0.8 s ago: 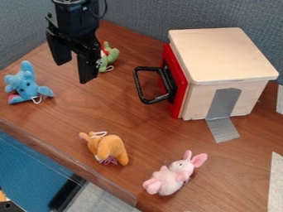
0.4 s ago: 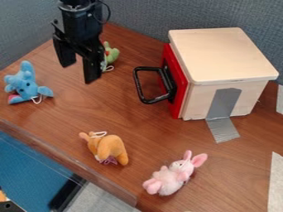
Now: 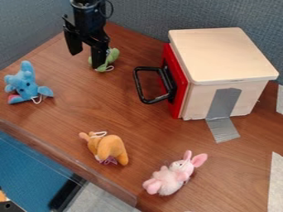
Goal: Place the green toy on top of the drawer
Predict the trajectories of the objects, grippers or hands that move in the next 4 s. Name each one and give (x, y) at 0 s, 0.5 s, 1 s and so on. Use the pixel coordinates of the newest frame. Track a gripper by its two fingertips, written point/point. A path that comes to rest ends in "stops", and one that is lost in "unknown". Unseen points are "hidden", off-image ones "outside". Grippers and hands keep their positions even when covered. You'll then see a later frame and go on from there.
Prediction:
green plush toy: (104, 57) (104, 57) (103, 57) (103, 56) (132, 54) (168, 52) (204, 50) (216, 48) (212, 46)
black robot gripper: (77, 52)/(98, 66) (82, 43)/(100, 56) (85, 53)/(101, 63) (88, 63)/(102, 70) (116, 62)/(131, 70) (151, 58)/(168, 69) (185, 55)/(204, 68) (197, 39)/(221, 54) (195, 15)/(225, 33)

